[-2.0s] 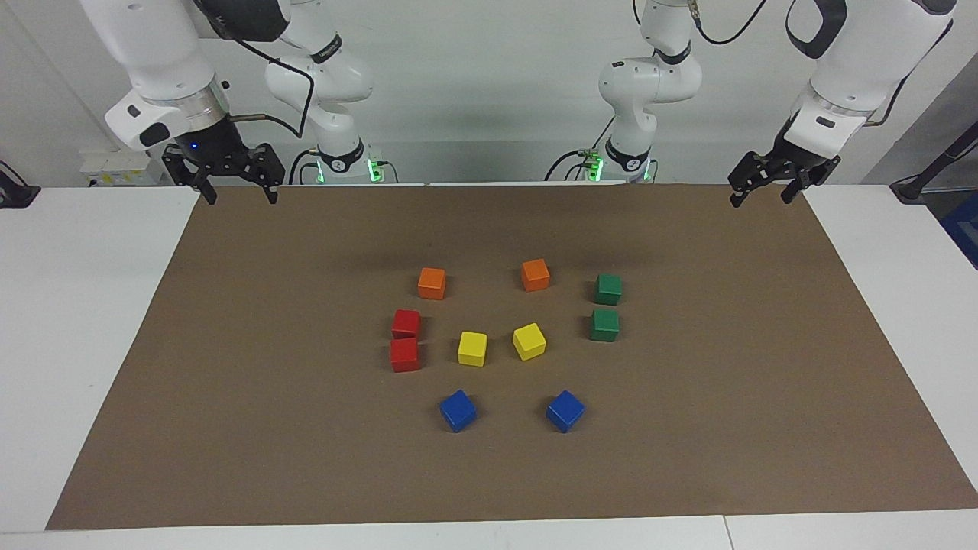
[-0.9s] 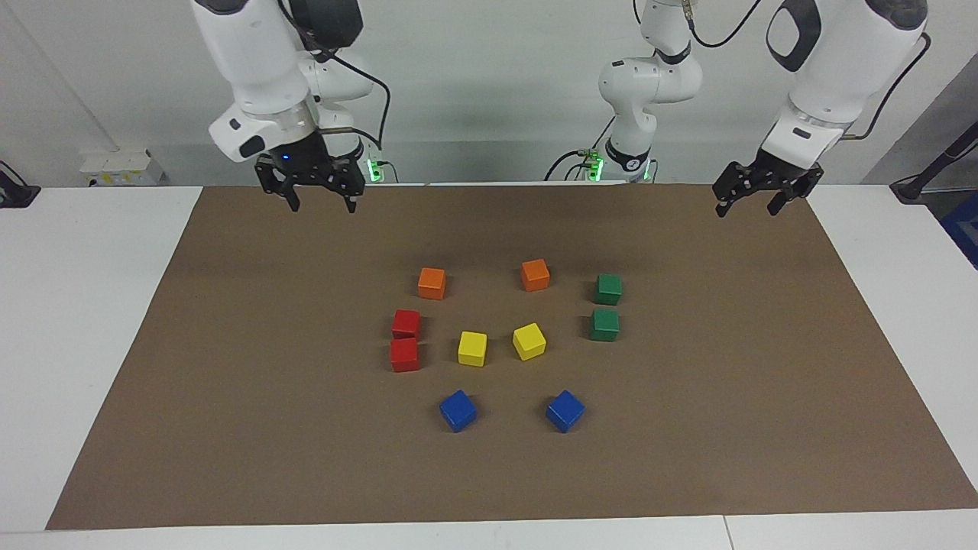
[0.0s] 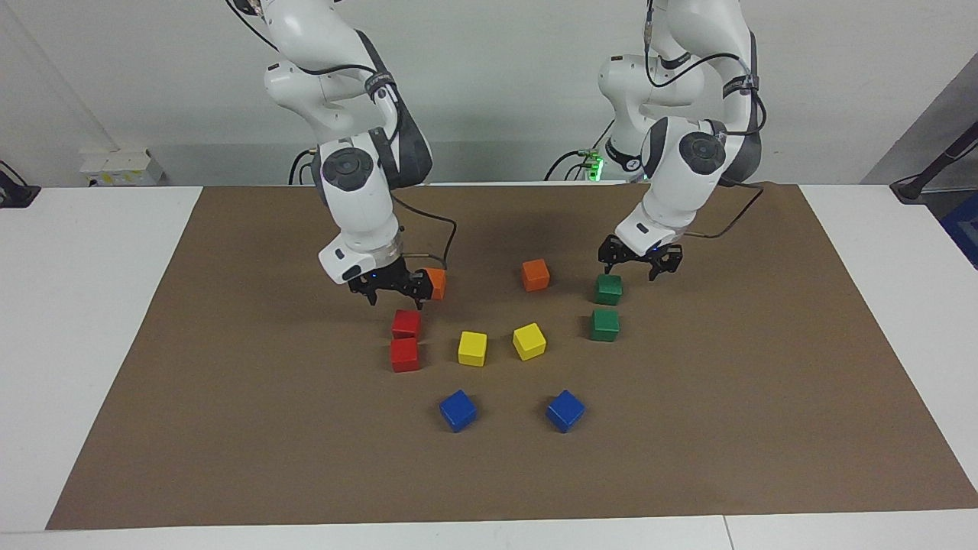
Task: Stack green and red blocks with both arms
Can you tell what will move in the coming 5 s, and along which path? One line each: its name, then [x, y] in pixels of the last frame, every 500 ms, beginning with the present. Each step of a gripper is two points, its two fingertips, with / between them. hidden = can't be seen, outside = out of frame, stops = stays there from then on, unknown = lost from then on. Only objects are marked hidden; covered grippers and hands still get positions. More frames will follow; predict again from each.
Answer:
red block: [406, 324] [406, 324] [404, 322] [377, 318] [272, 338] [263, 341] [266, 341] stops
green block: [608, 289] [608, 289] [608, 289] [612, 287] [636, 277] [714, 265] [730, 271] [739, 278] [747, 284] stops
robot's left gripper: [610, 272]/[651, 277] [597, 280]/[636, 287] [589, 285]/[628, 291] [588, 290]/[614, 295] [612, 282]/[635, 285] [728, 266]/[751, 267] [733, 281]/[755, 281] [735, 287]/[756, 287] [746, 274]/[788, 278] [661, 292]/[706, 292] [603, 326]/[646, 328]
robot's right gripper: [375, 302]/[418, 306] [380, 314]/[421, 319] [395, 324]/[424, 327] [353, 313]/[380, 314] [260, 336]/[287, 332] [255, 338]/[280, 334] [261, 339]/[285, 335] [261, 341]/[286, 338] [250, 339]/[293, 332] [279, 300]/[329, 296] [336, 328]/[384, 328]

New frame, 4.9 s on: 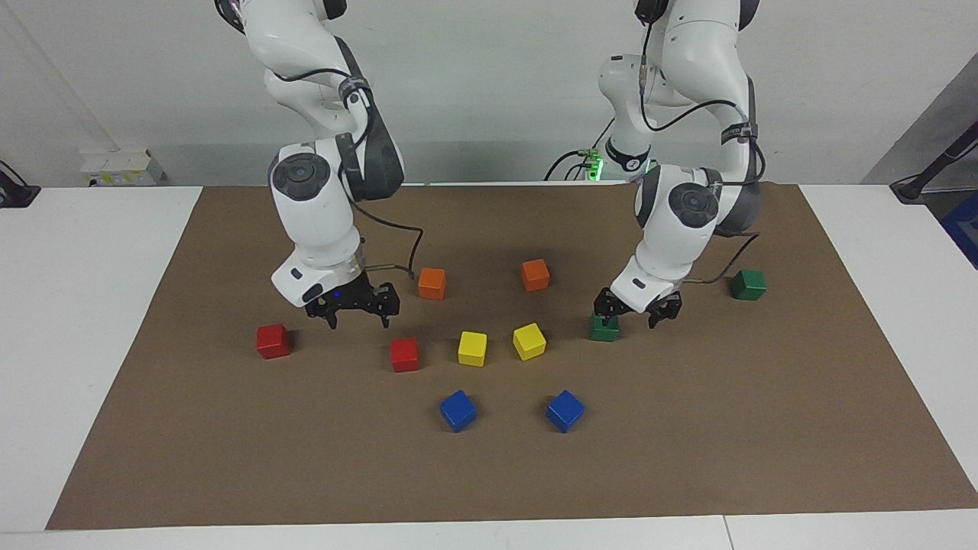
red block: [405, 354] [405, 354] [405, 354] [405, 354] [364, 333] [275, 314] [257, 320] [258, 326] stops
green block: [605, 325] [605, 325] [612, 322] [636, 310] [745, 276] [769, 272] stops
robot's left gripper: [608, 323]/[651, 324] [594, 332]/[635, 334] [598, 332]/[621, 333] [642, 309]/[667, 308] [749, 272]/[774, 275] [752, 279]/[775, 283] [750, 281]/[774, 285] [750, 282]/[774, 286] [743, 276]/[783, 283] [772, 256]/[817, 262] [771, 243]/[817, 238]
robot's right gripper: [335, 324]/[383, 323] [354, 344]/[399, 345] [374, 348]/[419, 348] [388, 354]/[428, 353] [357, 333]/[384, 331] [236, 311]/[265, 306] [244, 322]/[272, 316] [246, 326]/[273, 319] stops

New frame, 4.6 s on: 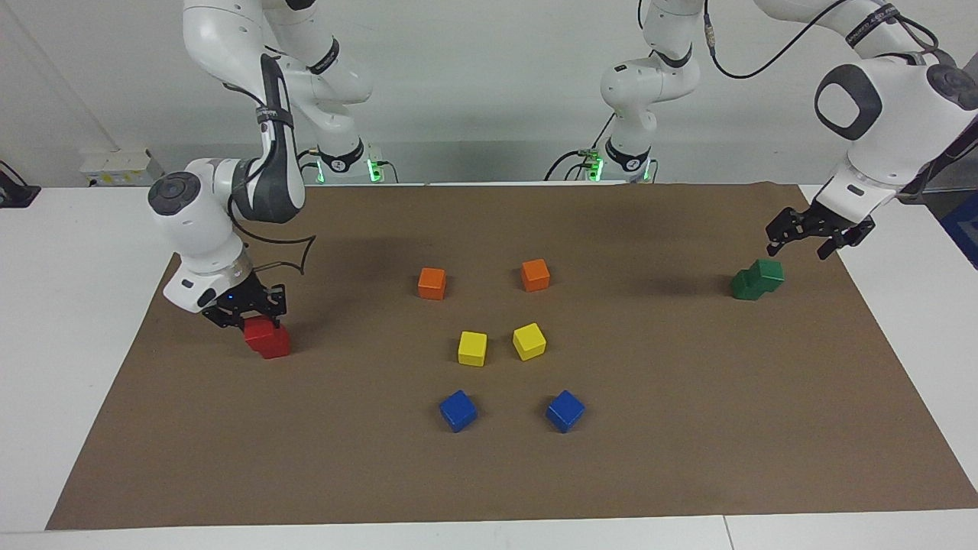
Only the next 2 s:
robot's left gripper: [775, 251]/[821, 254] [773, 235]/[819, 230] [751, 199]/[798, 192] [744, 191]/[790, 185] [743, 190]/[789, 184]

